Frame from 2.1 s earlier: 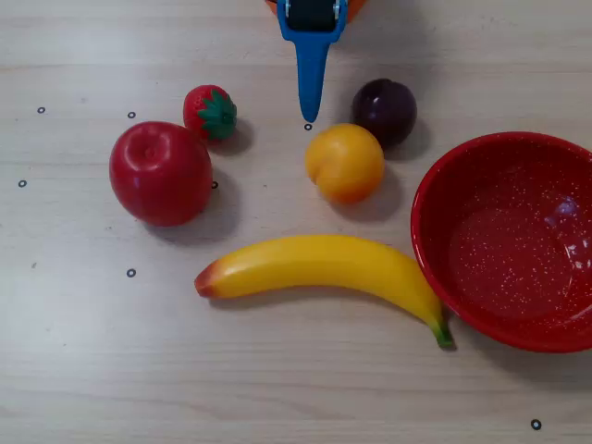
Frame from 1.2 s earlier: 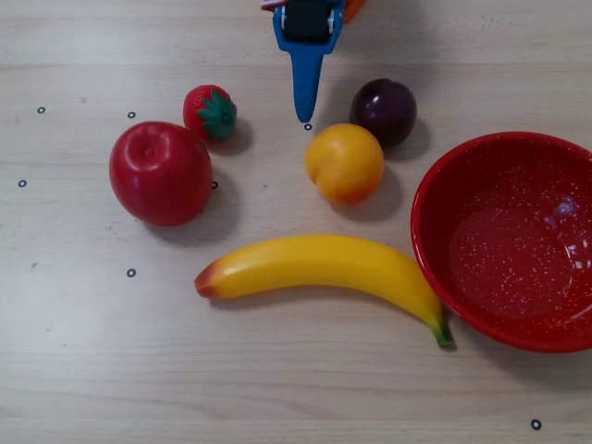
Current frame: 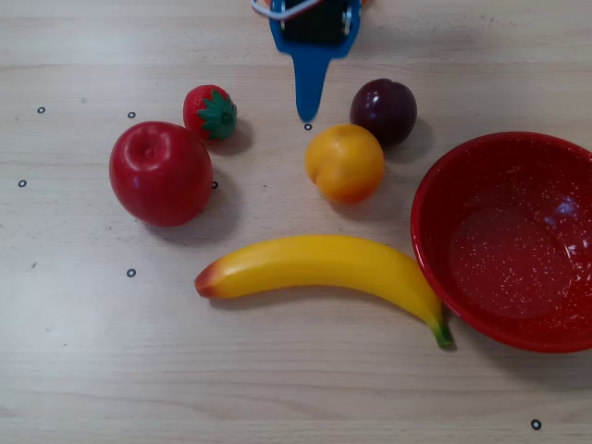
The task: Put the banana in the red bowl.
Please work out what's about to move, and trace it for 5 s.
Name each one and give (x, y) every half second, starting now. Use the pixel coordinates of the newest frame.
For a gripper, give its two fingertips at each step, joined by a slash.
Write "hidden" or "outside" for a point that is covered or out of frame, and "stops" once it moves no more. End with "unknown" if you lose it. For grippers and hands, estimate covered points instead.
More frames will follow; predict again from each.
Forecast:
yellow banana: (327, 268) (327, 268) (327, 268) (327, 268) (327, 268) (327, 268) (327, 268) (328, 267) (329, 263) (330, 258) (326, 255)
blue robot gripper: (307, 119)/(308, 109) (304, 216)/(310, 160) (309, 288)/(317, 198) (318, 328)/(325, 219) (316, 347)/(325, 227) (316, 353)/(326, 228) (316, 342)/(326, 225) (317, 316)/(325, 224) (317, 294)/(324, 223) (317, 285)/(324, 223) (310, 283)/(318, 222)

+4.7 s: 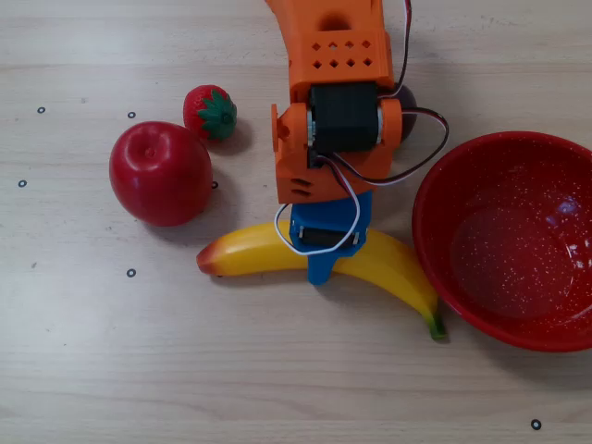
yellow banana: (330, 255) (324, 255) (314, 253) (347, 230) (402, 203) (507, 177) (565, 180) (551, 227) stops
blue robot gripper: (316, 282)/(324, 223) (305, 283)/(314, 222) (295, 279)/(306, 217) (324, 263)/(333, 196) (374, 242)/(378, 173) (482, 218)/(464, 157) (554, 217)/(516, 163) (531, 237)/(491, 189) (446, 137)/(441, 122) (343, 93)/(342, 85) (314, 100)/(314, 93)

